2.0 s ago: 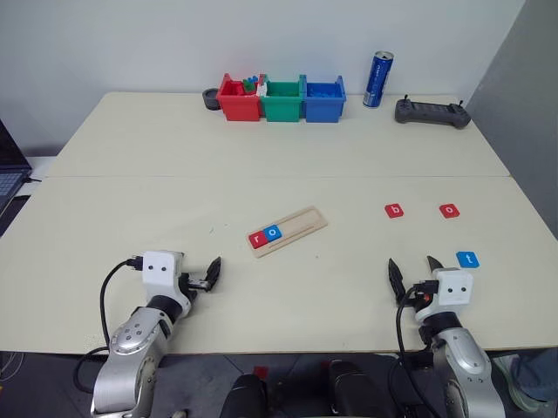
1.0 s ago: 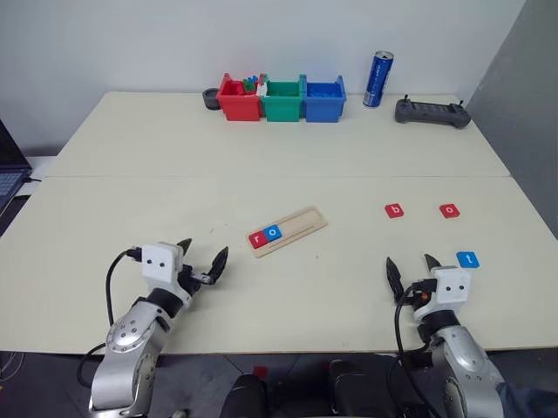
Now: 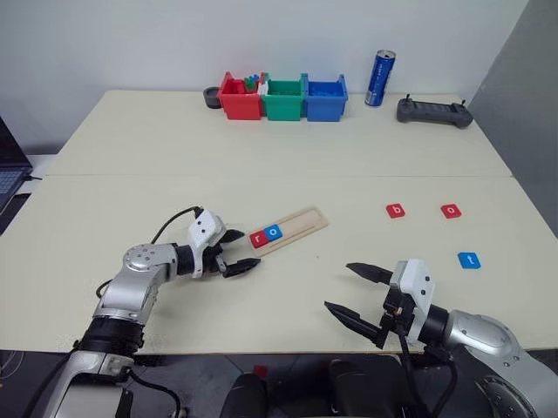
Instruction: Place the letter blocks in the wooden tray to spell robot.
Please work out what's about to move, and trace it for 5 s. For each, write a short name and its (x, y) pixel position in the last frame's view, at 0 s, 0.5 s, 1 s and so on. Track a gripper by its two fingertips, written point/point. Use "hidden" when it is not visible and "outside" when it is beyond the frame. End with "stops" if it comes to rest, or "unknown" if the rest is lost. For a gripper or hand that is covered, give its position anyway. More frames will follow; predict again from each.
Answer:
wooden tray: (287, 232) (289, 231) (294, 233) (299, 252) (304, 291) stops
red letter r block: (259, 239) (261, 239) (266, 240) (269, 254) (269, 285) (271, 284) stops
blue letter o block: (273, 233) (275, 233) (282, 233) (285, 251) (289, 286) stops
red letter b block: (396, 211) (397, 211) (398, 212) (398, 212) (398, 212) (398, 212) (397, 211) (397, 211) (397, 210) (398, 210) (398, 229)
left gripper: (261, 259)/(245, 233) (267, 259)/(254, 231) (271, 258)/(261, 232) (269, 274)/(265, 243) (264, 307)/(271, 271) (266, 307)/(275, 269) (258, 279)/(258, 241) (255, 280)/(253, 239) (256, 290)/(256, 247) (256, 299)/(258, 254) (255, 308)/(260, 262)
right gripper: (324, 301)/(346, 265) (321, 301)/(343, 263) (319, 299)/(341, 260) (343, 303)/(359, 261) (351, 332)/(364, 283) (357, 330)/(370, 282) (365, 308)/(383, 267) (374, 277)/(395, 244) (381, 247)/(400, 225) (388, 218)/(406, 205) (391, 233)/(410, 222)

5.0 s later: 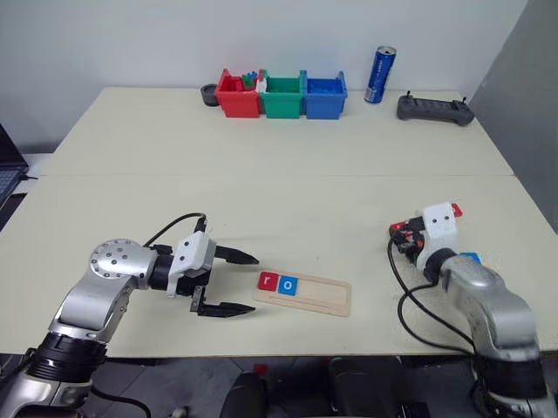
red letter b block: (398, 229) (395, 269) (396, 272) (396, 272) (398, 273) (378, 273) (322, 286) (314, 288) (310, 292) stops
left gripper: (255, 308)/(260, 262) (270, 312)/(277, 262) (281, 303)/(286, 254) (276, 313)/(282, 265) (248, 320)/(256, 273) (235, 327)/(242, 280) (237, 327)/(245, 281) (240, 330)/(248, 283) (240, 331)/(249, 284) (246, 326)/(253, 279) (246, 326)/(252, 279)
right gripper: (391, 233)/(410, 222) (386, 271)/(406, 264) (388, 243)/(429, 239) (395, 286)/(410, 253) (388, 287)/(395, 256) (364, 280)/(366, 262) (307, 295)/(310, 276) (300, 297)/(303, 275) (298, 304)/(301, 273) (306, 305)/(308, 287) (305, 301)/(309, 294)

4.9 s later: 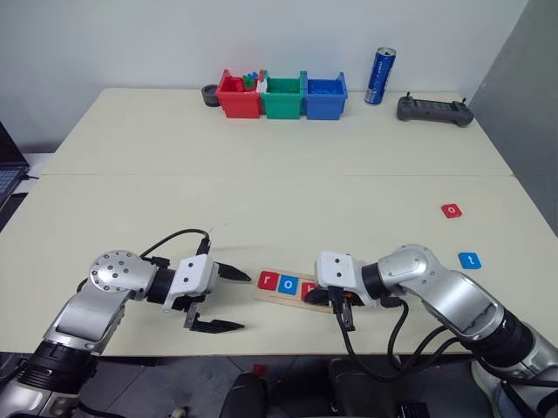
blue letter o block: (288, 285) (288, 285) (284, 282) (284, 282) (284, 282) (282, 281) (278, 281) stops
red letter b block: (310, 292) (310, 290) (306, 285) (303, 283) (302, 283) (299, 282) (296, 282) stops
red letter o block: (451, 210) (451, 210) (450, 210) (450, 210) (450, 210) (450, 210) (450, 210) hidden (449, 209) (450, 209) (405, 246)
left gripper: (245, 326)/(252, 280) (248, 326)/(254, 279) (242, 329)/(248, 282) (248, 327)/(253, 280) (248, 325)/(253, 278) (249, 323)/(254, 277) (252, 319)/(255, 272) (262, 309)/(263, 263) (266, 306)/(266, 259) (263, 309)/(263, 263) (255, 314)/(257, 267)
right gripper: (304, 300)/(309, 293) (306, 302)/(309, 296) (302, 298)/(304, 293) (296, 287)/(299, 282) (304, 286)/(306, 281) (308, 285)/(310, 280) (324, 267)/(333, 261) (373, 226)/(402, 215) (418, 206)/(449, 199) (439, 207)/(459, 202) (398, 249)/(415, 238)

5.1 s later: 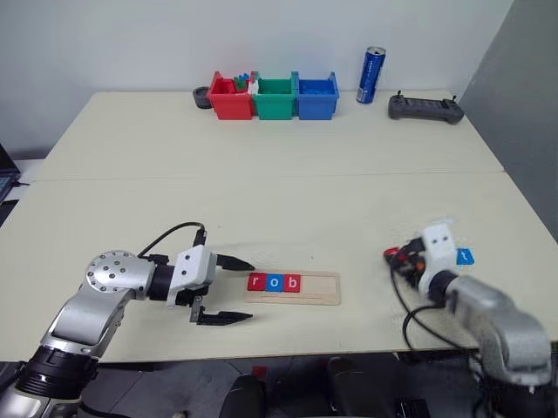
red letter o block: (393, 255) (381, 270) (379, 271) (377, 274) (375, 276) (376, 277) (377, 277) (373, 280) (346, 282) (316, 283) (315, 283)
right gripper: (388, 259)/(405, 247) (375, 276)/(391, 264) (373, 277)/(389, 265) (369, 279)/(387, 268) (369, 278)/(386, 262) (375, 276)/(390, 245) (372, 295)/(377, 258) (371, 293)/(373, 270) (344, 292)/(346, 272) (315, 292)/(317, 274) (320, 289)/(322, 276)

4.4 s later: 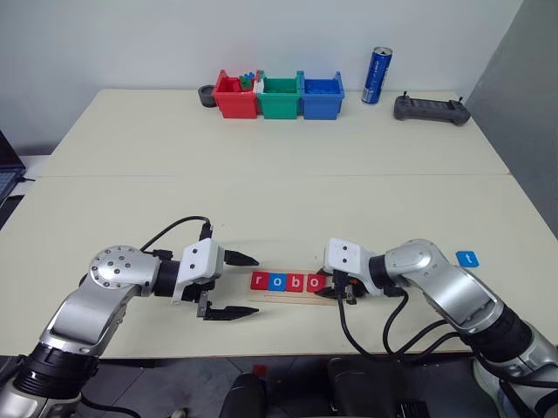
red letter o block: (316, 283) (315, 283) (315, 283) (315, 283) (305, 284) stops
left gripper: (259, 310)/(260, 264) (258, 311)/(259, 265) (257, 312)/(257, 266) (256, 312)/(256, 266) (259, 312)/(259, 266) (258, 314)/(258, 267) (255, 316)/(254, 271) (251, 310)/(249, 266) (247, 305)/(243, 261) (248, 298)/(244, 255) (256, 300)/(254, 256)
right gripper: (314, 293)/(316, 273) (319, 289)/(321, 276) (324, 286)/(326, 278) (327, 286)/(329, 282) (315, 286)/(316, 282) (316, 285)/(318, 281) (320, 283)/(323, 277) (327, 281)/(334, 263) (333, 278)/(344, 248) (356, 266)/(377, 234) (423, 261)/(458, 249)

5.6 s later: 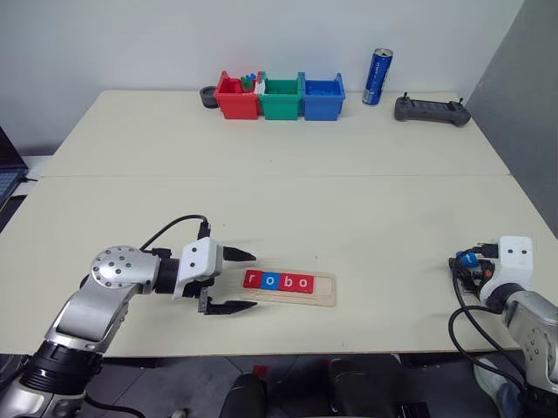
blue letter t block: (467, 259) (402, 266) (375, 268) (376, 269) (376, 269) (359, 275) (337, 282) (324, 284) stops
left gripper: (257, 303)/(256, 259) (254, 307)/(254, 262) (252, 309)/(252, 264) (248, 308)/(248, 264) (248, 311)/(248, 266) (250, 311)/(249, 266) (251, 311)/(250, 266) stops
right gripper: (451, 259)/(477, 252) (393, 271)/(413, 260) (366, 275)/(384, 258) (361, 275)/(378, 245) (367, 286)/(371, 252) (348, 289)/(352, 262) (325, 293)/(329, 271) (311, 293)/(315, 274) (312, 293)/(315, 275) (305, 300)/(314, 263) (324, 302)/(326, 298)

